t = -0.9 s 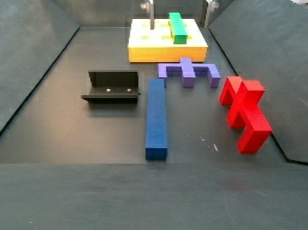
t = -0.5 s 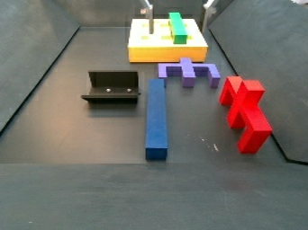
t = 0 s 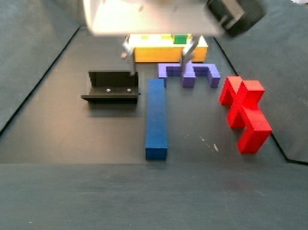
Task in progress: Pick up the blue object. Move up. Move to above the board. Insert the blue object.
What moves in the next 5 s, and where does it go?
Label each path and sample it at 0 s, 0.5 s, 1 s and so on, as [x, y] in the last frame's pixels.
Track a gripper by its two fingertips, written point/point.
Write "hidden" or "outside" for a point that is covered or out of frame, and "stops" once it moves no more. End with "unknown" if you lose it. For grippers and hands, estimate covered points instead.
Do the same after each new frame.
long blue block: [156, 119] [156, 119] [156, 119] [156, 119] [156, 119] [156, 118] [156, 118] [158, 120] [158, 105] [162, 48] [165, 6]
gripper: [135, 69]/[181, 69] [129, 93]/[170, 95] [135, 108]/[174, 110] [136, 110]/[174, 112] [138, 110]/[176, 112] [148, 111]/[165, 112] [147, 109]/[165, 110] [150, 110]/[167, 111] [149, 95]/[168, 96] [149, 38]/[173, 39] outside

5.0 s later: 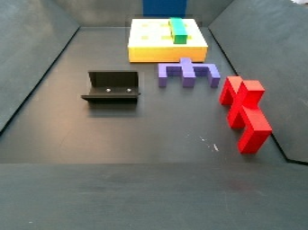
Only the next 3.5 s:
long blue block: [165, 6] hidden hidden hidden hidden hidden [150, 11] [155, 20]
gripper: outside outside outside outside outside outside [142, 4]/[155, 5] [148, 18]/[159, 19]

